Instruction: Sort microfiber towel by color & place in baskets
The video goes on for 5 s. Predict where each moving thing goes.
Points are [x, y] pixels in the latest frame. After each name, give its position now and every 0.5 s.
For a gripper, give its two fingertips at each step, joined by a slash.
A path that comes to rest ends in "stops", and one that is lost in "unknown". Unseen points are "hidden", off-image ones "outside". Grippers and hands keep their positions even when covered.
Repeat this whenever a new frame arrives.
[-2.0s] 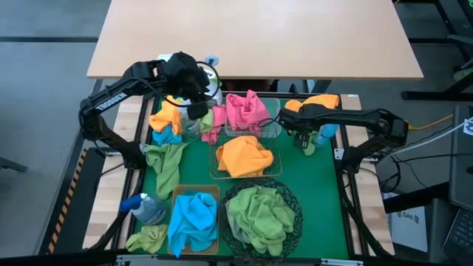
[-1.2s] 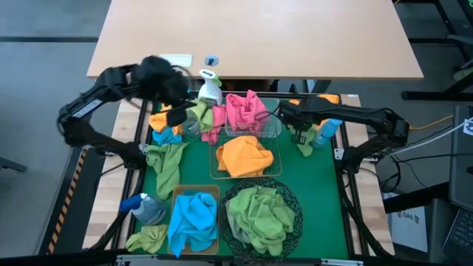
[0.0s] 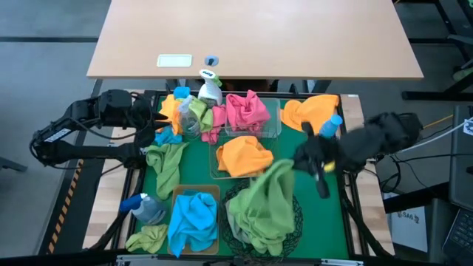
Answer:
green microfiber towel: [271, 196] [263, 207] [258, 214] stops
robot's left gripper: [169, 119]/[170, 124] [169, 119]/[170, 124] [168, 120]/[170, 125] [164, 125]/[166, 130] [157, 130]/[159, 135] [153, 135]/[155, 139] [150, 148]/[153, 152] [154, 149]/[156, 153] [154, 154]/[157, 158] stops
robot's right gripper: [280, 167]/[280, 167] [262, 209]/[262, 209] [262, 223]/[262, 223] [262, 227]/[262, 225] [264, 235]/[262, 224] [260, 234]/[259, 221] [263, 232]/[261, 218] stops

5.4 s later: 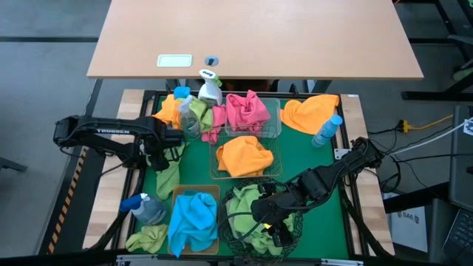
green microfiber towel: [166, 167] [166, 167] [166, 168] [175, 164] [198, 158] [214, 162] [215, 170] [215, 174] [226, 182] [255, 213] [269, 230]
robot's left gripper: [154, 155]/[156, 160] [154, 154]/[156, 159] [162, 157]/[162, 157] [173, 156]/[173, 156] [200, 143]/[200, 143] [217, 150]/[217, 150] [224, 170]/[224, 170] [224, 176]/[224, 176] [223, 170]/[222, 176] stops
robot's right gripper: [262, 231]/[258, 217] [262, 231]/[258, 217] [263, 231]/[259, 216] [270, 222]/[267, 207] [267, 215]/[264, 201] [244, 178]/[246, 164] [224, 171]/[225, 156] [222, 177]/[222, 171] [229, 180]/[229, 180] [264, 202]/[264, 201] [274, 216]/[274, 215]

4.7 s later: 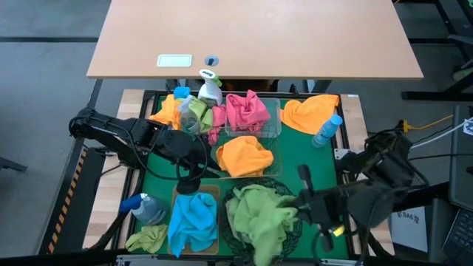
robot's left gripper: [220, 171]/[219, 177] [220, 171]/[219, 177] [220, 171]/[219, 177] [220, 171]/[218, 178] [212, 161]/[212, 167] [203, 147]/[203, 153] [204, 145]/[204, 151] [204, 145]/[204, 151] [205, 141]/[205, 147] [205, 139]/[205, 145] [205, 136]/[206, 142]
robot's right gripper: [276, 213]/[276, 212] [262, 216]/[262, 215] [254, 223]/[254, 222] [254, 226]/[253, 223] [251, 234]/[248, 224] [253, 232]/[249, 222] [260, 204]/[257, 192] [262, 152]/[261, 141] [260, 109]/[261, 99] [262, 101]/[265, 94] [259, 104]/[263, 98]

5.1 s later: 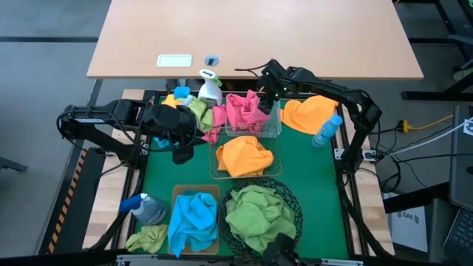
orange microfiber towel: [310, 114] [310, 114] [310, 114] [310, 114] [309, 114] [287, 111] [260, 108] [246, 116] [242, 132] [236, 142] [238, 145]
robot's left gripper: [205, 136]/[206, 142] [205, 136]/[206, 142] [205, 136]/[206, 142] [205, 136]/[206, 142] [205, 136]/[206, 142] [196, 130]/[197, 136] [167, 109]/[170, 114] [153, 96]/[157, 101] stops
robot's right gripper: [260, 104]/[263, 98] [276, 103]/[279, 97] [290, 109]/[293, 103] [294, 118]/[298, 112] [295, 116]/[295, 116] [290, 98]/[290, 98] [262, 89]/[262, 89] [248, 115]/[248, 115] [249, 145]/[249, 144] [239, 129]/[238, 129] [232, 133]/[232, 132]

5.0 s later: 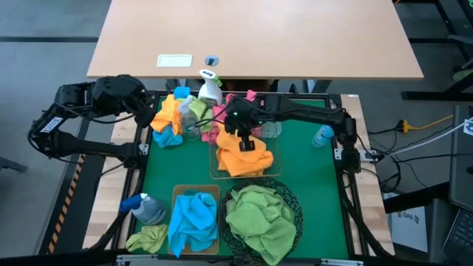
robot's left gripper: [152, 96]/[156, 100] [152, 96]/[156, 100] [152, 96]/[156, 100] [155, 99]/[159, 103] [158, 108]/[164, 113] [158, 115]/[164, 121] [166, 121]/[170, 127] [167, 122]/[173, 127] [166, 119]/[173, 120] [164, 119]/[171, 119] [159, 118]/[166, 116]
robot's right gripper: [232, 133]/[232, 132] [233, 136]/[232, 131] [239, 130]/[238, 121] [253, 123]/[253, 114] [259, 121]/[259, 111] [260, 124]/[260, 114] stops

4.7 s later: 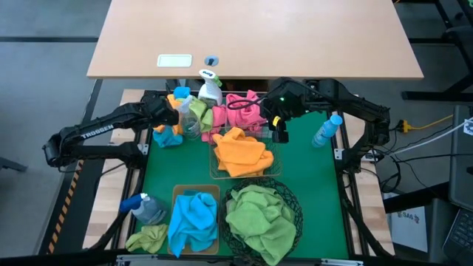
orange microfiber towel: [169, 117] [169, 117] [169, 117] [169, 117] [167, 116] [165, 115] [156, 99] [155, 86] [183, 84] [216, 106] [237, 136]
robot's left gripper: [159, 118]/[166, 117] [164, 120]/[170, 117] [166, 122]/[171, 118] [167, 119]/[169, 118] [167, 116]/[167, 116] [158, 98]/[159, 98] [139, 72]/[139, 72] [141, 55]/[141, 55] [173, 55]/[173, 55] [218, 86]/[218, 86] [239, 116]/[239, 116]
robot's right gripper: [261, 125]/[261, 116] [261, 125]/[261, 116] [261, 125]/[261, 116] [265, 127]/[264, 118] [271, 129]/[270, 120] [273, 132]/[271, 123] [276, 134]/[274, 125] [283, 131]/[281, 122] [296, 132]/[293, 122] [291, 144]/[288, 135] [276, 149]/[274, 140]

